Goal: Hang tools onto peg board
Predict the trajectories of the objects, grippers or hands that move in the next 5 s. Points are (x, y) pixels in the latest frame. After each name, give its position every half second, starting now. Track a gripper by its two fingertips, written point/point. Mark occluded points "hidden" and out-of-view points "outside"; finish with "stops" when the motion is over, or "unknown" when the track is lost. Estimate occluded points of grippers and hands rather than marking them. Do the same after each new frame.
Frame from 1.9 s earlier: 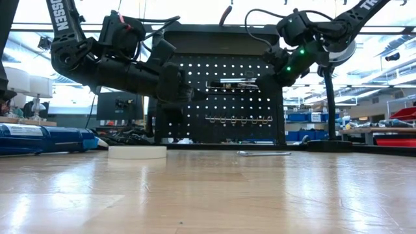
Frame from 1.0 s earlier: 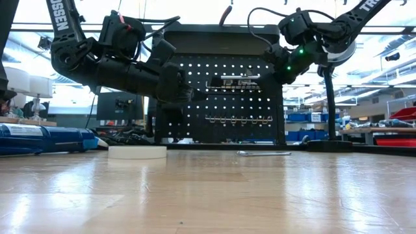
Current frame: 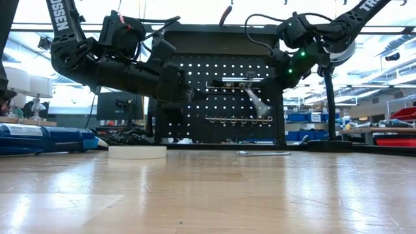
small silver wrench: (256, 101) (246, 104) stops
large silver wrench: (264, 153) (264, 153) (264, 153) (264, 153) (264, 153) (264, 149) (264, 149) (264, 149) (264, 150) (259, 141) (251, 126)
robot's left gripper: (205, 97)/(205, 97) (205, 101)/(205, 101) (210, 113)/(210, 113) (221, 122)/(221, 122) (243, 139)/(243, 139) (240, 153)/(240, 153) (240, 153)/(240, 153) (240, 154)/(240, 154) (240, 154)/(240, 154) (242, 152)/(242, 152) (248, 110)/(248, 110)
robot's right gripper: (267, 96)/(275, 91) (260, 116)/(265, 115) (282, 140)/(282, 138) (276, 136)/(277, 136) (276, 136)/(276, 136) (278, 137)/(275, 135) (276, 136)/(270, 131) (281, 153)/(274, 149) (282, 155)/(275, 152) (283, 156)/(278, 154) (277, 137)/(278, 136)

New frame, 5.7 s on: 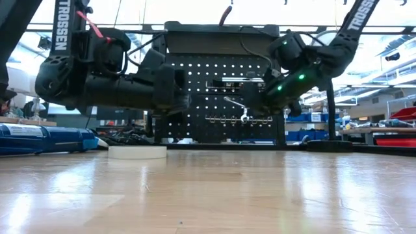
large silver wrench: (240, 105) hidden hidden hidden hidden (261, 103) stops
robot's left gripper: (203, 102)/(203, 102) (202, 91)/(202, 91) (196, 103)/(196, 103) (196, 105)/(196, 105) (196, 105)/(196, 105) (195, 105)/(195, 105) (195, 108)/(195, 108) (194, 113)/(194, 113) (191, 119)/(191, 119) (204, 126)/(204, 126) (178, 113)/(178, 113)
robot's right gripper: (248, 115)/(254, 116) (255, 106)/(263, 107) (267, 99)/(274, 98) (272, 100)/(280, 99) (272, 102)/(280, 101) (264, 110)/(278, 108) (256, 126)/(276, 123) (256, 139)/(275, 133) (268, 152)/(286, 145) (267, 154)/(284, 148) (265, 157)/(278, 151)

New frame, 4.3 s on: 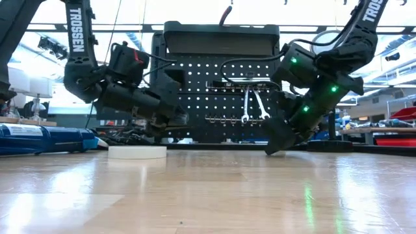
roll of masking tape: (137, 152) (137, 152) (137, 152) (136, 152) (130, 152) (142, 138) (162, 70) (161, 59) (167, 65) (168, 63) (170, 68)
robot's left gripper: (198, 123)/(198, 123) (197, 121)/(197, 121) (155, 122)/(154, 121) (140, 145)/(140, 144) (126, 153)/(126, 153) (145, 134)/(145, 135) (159, 60)/(160, 62) (156, 49)/(157, 50) (160, 56)/(162, 57) (159, 56)/(161, 57) (161, 60)/(163, 61)
robot's right gripper: (268, 154)/(285, 148) (267, 156)/(282, 151) (256, 151)/(266, 144) (245, 140)/(255, 135) (247, 141)/(256, 136) (247, 142)/(256, 137) (251, 147)/(260, 141) (247, 144)/(256, 140) (245, 142)/(254, 138) (243, 139)/(251, 136) (240, 137)/(249, 134)

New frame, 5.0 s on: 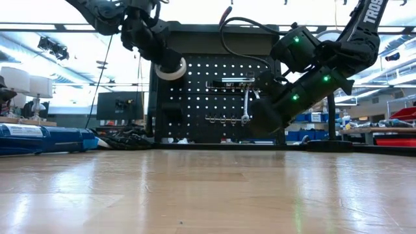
roll of masking tape: (170, 68) (171, 70) (171, 73) (171, 75) (171, 75) (171, 77) (172, 77) (173, 76) (174, 75) (176, 73) (173, 78)
robot's left gripper: (161, 60)/(163, 61) (162, 64)/(164, 65) (162, 68)/(165, 70) (161, 70)/(165, 73) (160, 71)/(166, 75) (159, 76)/(165, 80) (159, 74)/(165, 79) (165, 71)/(170, 76) (164, 71)/(173, 76) (162, 75)/(172, 79) (158, 74)/(166, 80)

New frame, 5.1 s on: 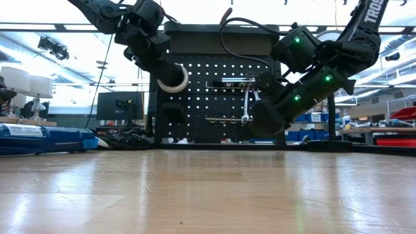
robot's left gripper: (157, 73)/(166, 79) (154, 71)/(165, 76) (155, 57)/(166, 62) (167, 52)/(176, 56) (163, 70)/(172, 70) (163, 82)/(172, 81) (163, 92)/(171, 89) stops
robot's right gripper: (241, 139)/(249, 136) (242, 139)/(249, 136) (243, 141)/(250, 138) (245, 143)/(251, 140) (225, 118)/(234, 120) (208, 77)/(217, 74) (213, 27)/(219, 18) (219, 3)/outside (228, 16)/(231, 6) (226, 20)/(228, 12) (222, 17)/(224, 11)

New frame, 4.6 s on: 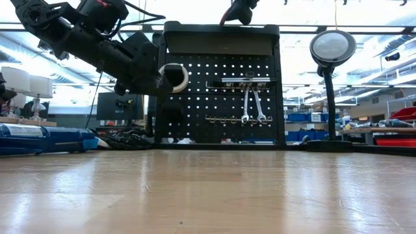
red and blue pliers: (224, 26) (224, 26) (224, 26) (224, 26) (224, 25) (225, 24) (227, 5) (239, 18) (253, 41) (262, 83) (265, 117)
robot's left gripper: (164, 94)/(172, 89) (165, 93)/(172, 89) (164, 94)/(172, 89) (164, 94)/(171, 90) (164, 94)/(171, 90) (164, 94)/(172, 90) (165, 93)/(172, 89) (163, 93)/(171, 90) (162, 92)/(170, 89) (164, 85)/(173, 81) (164, 84)/(173, 80)
robot's right gripper: (225, 19)/(228, 12) (222, 16)/(223, 11) (218, 23)/(220, 17) (219, 25)/(222, 20) (220, 23)/(221, 20) (222, 17)/(224, 14) outside outside outside (256, 56)/(258, 53) (263, 107)/(264, 102)

